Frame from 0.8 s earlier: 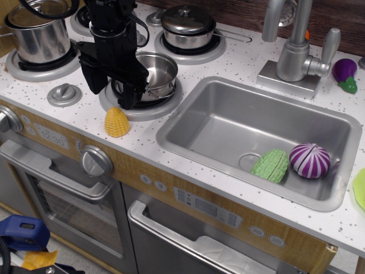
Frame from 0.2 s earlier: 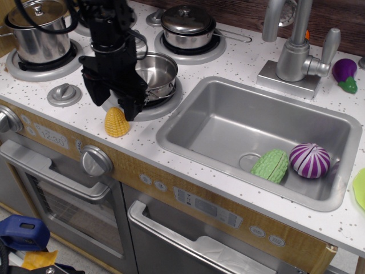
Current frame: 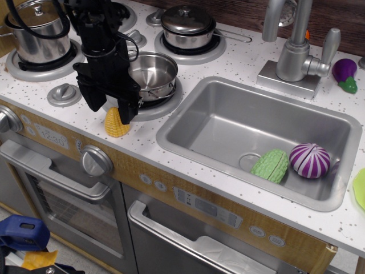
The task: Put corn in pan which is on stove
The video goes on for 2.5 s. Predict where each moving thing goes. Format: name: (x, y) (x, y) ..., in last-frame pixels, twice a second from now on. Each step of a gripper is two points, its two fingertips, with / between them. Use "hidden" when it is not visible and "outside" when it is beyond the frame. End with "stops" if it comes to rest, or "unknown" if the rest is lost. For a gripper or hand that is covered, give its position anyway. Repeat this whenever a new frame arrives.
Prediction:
yellow toy corn: (117, 123) (117, 123) (115, 122) (112, 105) (112, 65) (113, 55)
black robot gripper: (95, 111)/(125, 124) (96, 120)/(127, 131) (98, 126)/(122, 133) (96, 106)/(120, 117) (96, 64)/(117, 78) (99, 54)/(116, 67)

